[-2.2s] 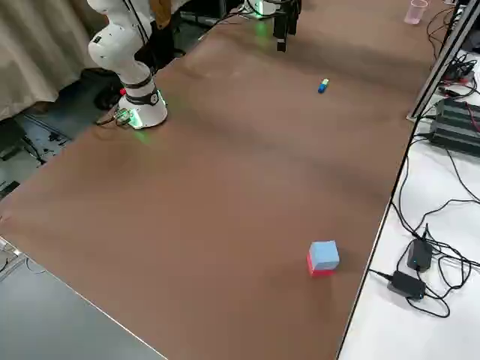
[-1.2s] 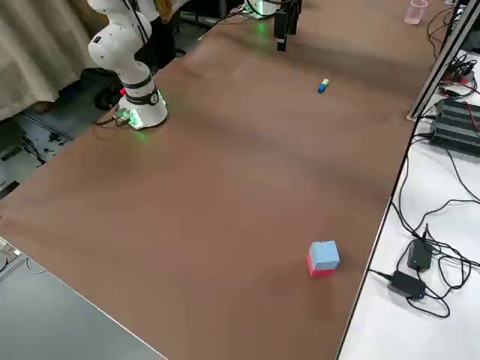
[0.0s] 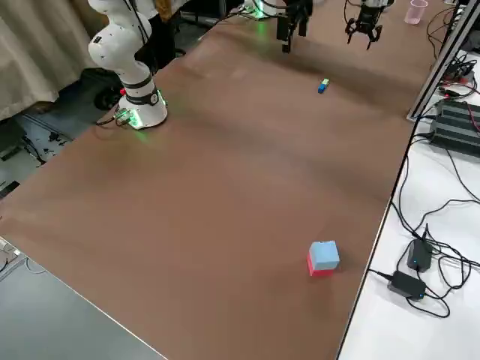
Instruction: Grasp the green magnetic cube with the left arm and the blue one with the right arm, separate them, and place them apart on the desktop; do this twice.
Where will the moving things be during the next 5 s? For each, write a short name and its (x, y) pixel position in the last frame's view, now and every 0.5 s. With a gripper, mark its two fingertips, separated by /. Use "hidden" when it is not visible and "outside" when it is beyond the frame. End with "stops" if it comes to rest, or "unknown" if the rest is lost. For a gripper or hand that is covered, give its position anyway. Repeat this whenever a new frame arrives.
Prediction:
left gripper: (286, 52)/(302, 36) (293, 63)/(311, 54) (300, 73)/(319, 72) (306, 81)/(327, 86) (310, 81)/(328, 86) (312, 83)/(329, 87) (314, 86)/(328, 88) (316, 88)/(325, 90) stops
right gripper: (348, 43)/(367, 49) (338, 56)/(357, 61) (329, 68)/(346, 73) (321, 78)/(336, 83) (320, 79)/(334, 83) (321, 80)/(332, 83) (321, 81)/(330, 83) (322, 81)/(329, 83) (323, 81)/(330, 83) (326, 81)/(333, 83) (334, 78)/(341, 80)

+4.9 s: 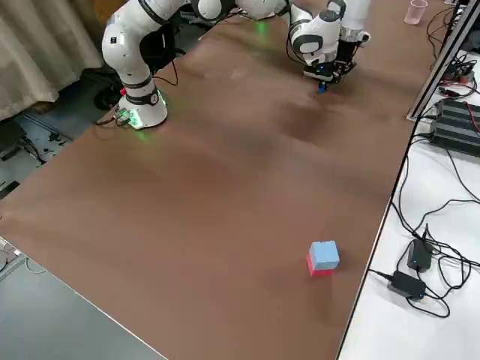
right gripper: (329, 81)/(335, 83) (357, 67)/(363, 69) (355, 62)/(366, 65) (345, 60)/(363, 65) (336, 66)/(353, 70) (327, 73)/(342, 77) (324, 77)/(336, 80) (322, 80)/(332, 82) (321, 82)/(328, 84) stops

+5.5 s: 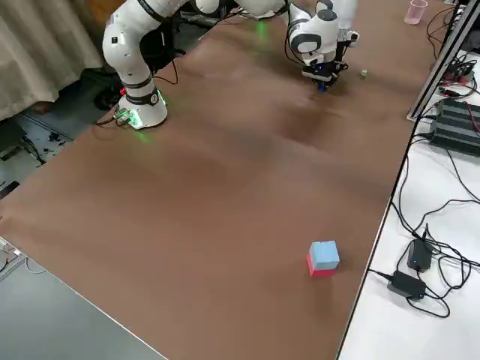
left gripper: (318, 89)/(325, 90) (318, 87)/(329, 89) (317, 85)/(332, 88) (316, 84)/(333, 88) (314, 85)/(331, 90) (314, 87)/(330, 91) (314, 89)/(330, 93) (313, 92)/(329, 96) stops
right gripper: (322, 83)/(329, 85) (313, 66)/(319, 68) (303, 50)/(309, 52) (288, 38)/(295, 41) (264, 34)/(275, 37) (310, 43)/(322, 46) (327, 54)/(340, 57) (326, 67)/(339, 70) (324, 79)/(337, 82) (323, 83)/(335, 86) (321, 84)/(333, 87)

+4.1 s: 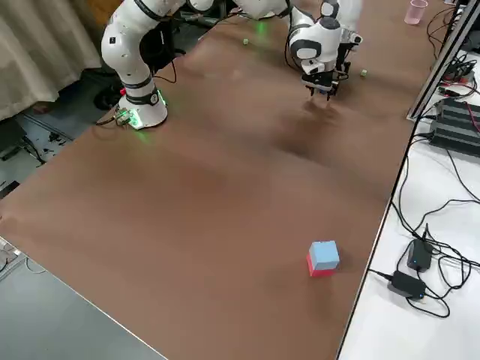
left gripper: (311, 96)/(328, 100) (311, 96)/(327, 99) (311, 95)/(327, 99) (311, 95)/(327, 99) (311, 95)/(327, 99) (311, 94)/(327, 99) (310, 91)/(326, 96) (309, 88)/(325, 92) stops
right gripper: (324, 82)/(337, 85) (322, 83)/(335, 86) (320, 84)/(332, 87) (319, 85)/(330, 88) (319, 85)/(328, 88) stops

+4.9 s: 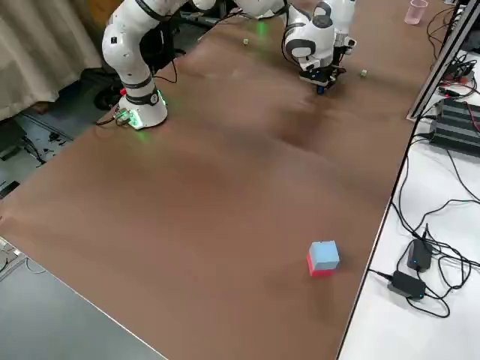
small blue cube: (321, 87) (320, 86) (319, 85) (311, 88) (302, 91) (297, 92) stops
small blue cube: (320, 90) (310, 90) (300, 89) hidden hidden hidden (228, 79) stops
left gripper: (317, 90)/(324, 92) (306, 89)/(314, 91) (296, 88)/(304, 90) (270, 84)/(274, 83) (244, 80)/(245, 77) (231, 76)/(230, 71) (240, 74)/(238, 67) (262, 83)/(260, 75) (284, 92)/(282, 84) (301, 99)/(300, 90) (301, 97)/(297, 89)
right gripper: (318, 85)/(325, 88) (317, 85)/(324, 87) (316, 85)/(323, 87) (311, 81)/(323, 84) (306, 77)/(322, 81) (303, 74)/(322, 79) outside outside outside outside outside

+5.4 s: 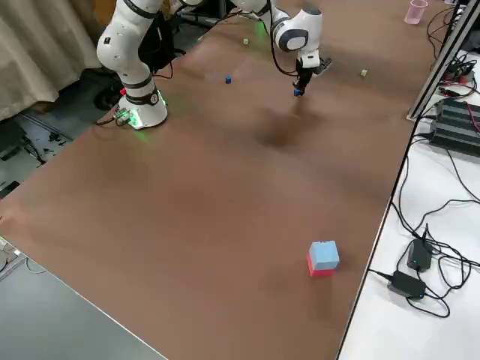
small blue cube: (297, 92) hidden hidden hidden hidden hidden hidden hidden hidden (371, 116) (371, 116)
left gripper: (300, 95)/(295, 88) (298, 96)/(295, 89) (296, 96)/(295, 90) (301, 96)/(300, 90) (309, 94)/(308, 89) (318, 93)/(316, 87) (339, 95)/(337, 90) (360, 98)/(359, 92) (370, 100)/(368, 92) (379, 102)/(376, 92) (361, 83)/(359, 72)

